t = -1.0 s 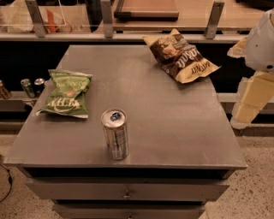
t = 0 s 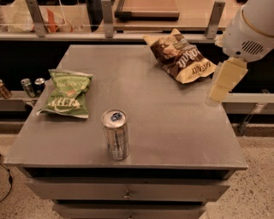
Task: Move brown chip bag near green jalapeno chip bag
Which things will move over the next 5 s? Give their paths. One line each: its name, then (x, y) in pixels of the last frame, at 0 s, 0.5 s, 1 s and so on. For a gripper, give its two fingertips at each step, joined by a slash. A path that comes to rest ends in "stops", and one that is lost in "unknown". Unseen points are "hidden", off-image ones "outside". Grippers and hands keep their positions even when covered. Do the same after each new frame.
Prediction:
brown chip bag: (180, 57) (180, 57) (180, 57) (180, 57) (180, 57) (180, 57) (180, 57) (180, 56) (181, 55) (180, 48) (179, 41)
robot gripper: (212, 104)/(215, 43) (190, 90)/(205, 38) (180, 82)/(198, 39) (176, 78)/(194, 42) (171, 71)/(189, 43) (170, 66)/(185, 42) (169, 61)/(182, 41) (172, 60)/(181, 44) (175, 58)/(180, 50) (178, 50)/(182, 42) (178, 44)/(183, 36)

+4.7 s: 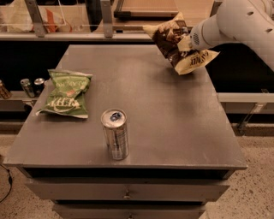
brown chip bag: (180, 45) (178, 39) (176, 33) (157, 35) (141, 36) (127, 38) (113, 40) (106, 40) (100, 40) (95, 44) (96, 56)
robot gripper: (179, 48)/(183, 40) (178, 42)/(182, 34) (177, 35)/(182, 28) (159, 36)/(163, 28) (144, 38)/(147, 30) (130, 40)/(133, 31) (116, 42)/(119, 33) (110, 42)/(113, 33) (103, 42)/(107, 34) (97, 44)/(101, 32) (89, 49)/(98, 28)

